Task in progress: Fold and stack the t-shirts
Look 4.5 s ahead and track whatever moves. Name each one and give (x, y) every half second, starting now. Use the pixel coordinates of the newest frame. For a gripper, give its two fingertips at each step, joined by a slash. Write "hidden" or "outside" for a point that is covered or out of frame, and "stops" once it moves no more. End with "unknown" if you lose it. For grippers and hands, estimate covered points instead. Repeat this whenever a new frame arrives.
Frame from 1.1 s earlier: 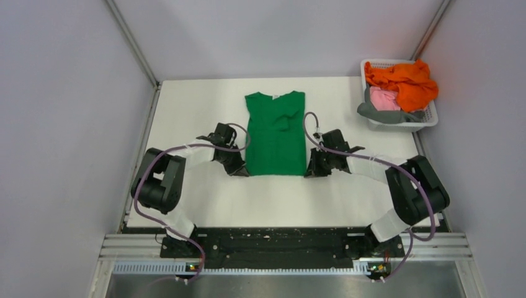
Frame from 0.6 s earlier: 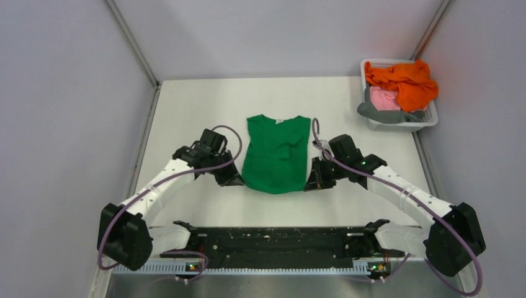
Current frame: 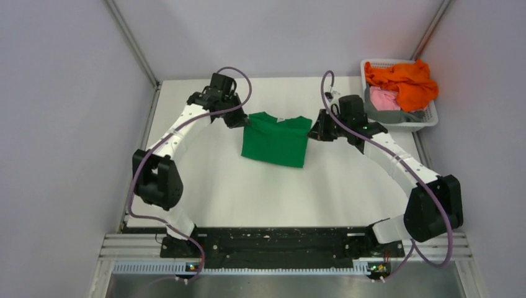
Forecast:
green t-shirt: (276, 140) (278, 138) (279, 137) (279, 137) (276, 136) (243, 126) (202, 113) (195, 111) stops
robot's left gripper: (249, 124)/(249, 124) (254, 113)/(254, 113) (251, 117)/(266, 108) (245, 129)/(260, 122) (252, 133)/(252, 133) (204, 121)/(204, 121) (172, 110)/(172, 110) (163, 109)/(169, 106) (156, 115)/(174, 107) (158, 132)/(176, 119)
robot's right gripper: (308, 135)/(308, 135) (312, 122)/(312, 122) (303, 116)/(317, 119) (306, 124)/(324, 127) (313, 132)/(332, 135) (316, 134)/(337, 137) (317, 135)/(338, 138) (320, 138)/(341, 139) (317, 140)/(338, 141) (315, 141)/(336, 142)

